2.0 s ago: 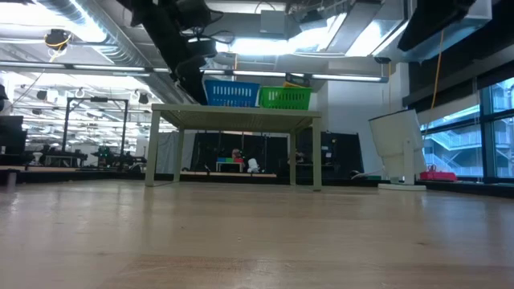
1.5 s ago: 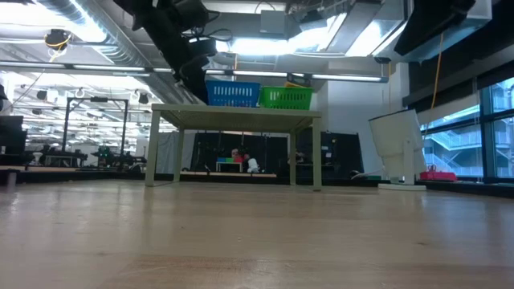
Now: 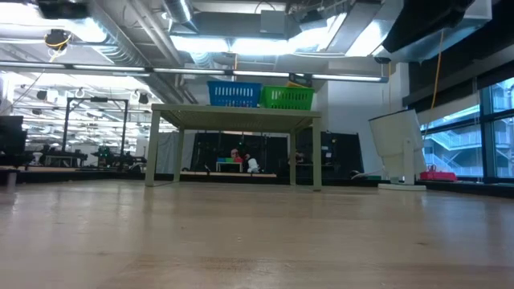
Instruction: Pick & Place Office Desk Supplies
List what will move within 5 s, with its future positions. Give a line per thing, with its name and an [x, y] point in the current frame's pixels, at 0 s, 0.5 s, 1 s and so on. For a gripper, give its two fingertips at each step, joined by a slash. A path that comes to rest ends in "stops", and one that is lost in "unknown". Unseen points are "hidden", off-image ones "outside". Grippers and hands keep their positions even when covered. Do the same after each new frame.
red plastic basket: hidden hidden hidden hidden hidden hidden [100, 44] [167, 31] [188, 35] [177, 43] [168, 64]
robot's left gripper: outside outside outside outside outside outside outside [147, 5]/[146, 5] [177, 31]/[177, 31] [173, 33]/[173, 33] [157, 57]/[157, 57]
robot's right gripper: [385, 48]/[388, 51] [382, 63]/[387, 65] stops

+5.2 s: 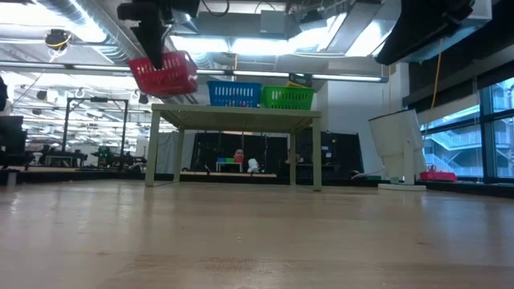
red plastic basket: [164, 75] [170, 80] [175, 85] [177, 88] stops
robot's left gripper: [158, 68]/[158, 68] [165, 80]/[165, 80] [173, 84]/[173, 84] [174, 84]/[173, 84] [179, 83]/[179, 83] [179, 82]/[177, 83] [172, 58]/[169, 58] [151, 24]/[153, 15] outside outside [140, 6]/outside
robot's right gripper: [379, 63]/[384, 64] [379, 63]/[384, 65] [379, 63]/[384, 65] [379, 63]/[384, 65] [379, 63]/[384, 65] [382, 64]/[386, 66] [383, 65]/[387, 68] [409, 75]/[408, 80] [398, 62]/[394, 69] [385, 63]/[373, 79] [382, 79]/[374, 92]

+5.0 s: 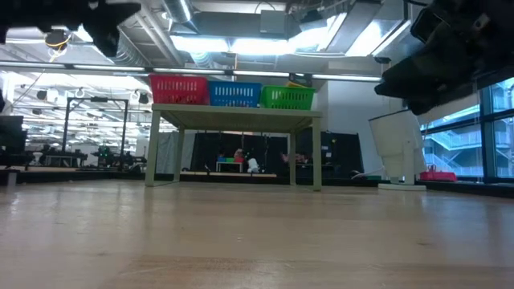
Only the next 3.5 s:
robot's left gripper: [140, 6]/outside [139, 39]/[130, 26] [139, 58]/[130, 47] [137, 67]/[129, 56] [144, 74]/[140, 67] stops
robot's right gripper: [382, 79]/[374, 92] [371, 82]/[366, 92] [380, 106]/[378, 115] [390, 118]/[387, 126] [383, 120]/[387, 125] stops

